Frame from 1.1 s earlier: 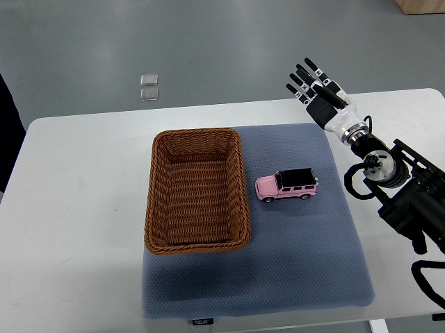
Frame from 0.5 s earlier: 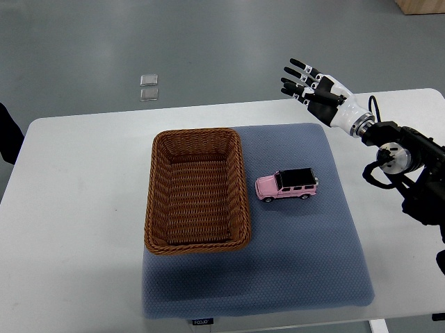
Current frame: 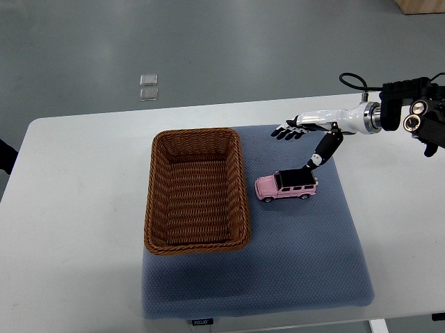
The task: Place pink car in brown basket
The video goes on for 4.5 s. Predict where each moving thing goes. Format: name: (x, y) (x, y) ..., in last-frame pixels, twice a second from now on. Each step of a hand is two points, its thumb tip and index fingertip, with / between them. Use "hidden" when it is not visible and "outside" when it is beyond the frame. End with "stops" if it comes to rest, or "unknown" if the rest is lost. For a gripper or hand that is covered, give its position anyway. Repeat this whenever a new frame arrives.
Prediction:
pink toy car: (286, 185) (286, 185) (293, 178) (303, 165) (273, 136) (215, 160) (201, 175) (199, 183) (197, 190) (197, 190)
black and white robot hand: (308, 167)/(273, 135) (307, 178)/(270, 147) (306, 185)/(276, 154) (314, 172)/(288, 149) (284, 142)/(257, 120) (224, 167)/(199, 142) (216, 155)/(194, 123) (221, 131)/(203, 91) (243, 102)/(233, 62) (310, 63)/(320, 49)

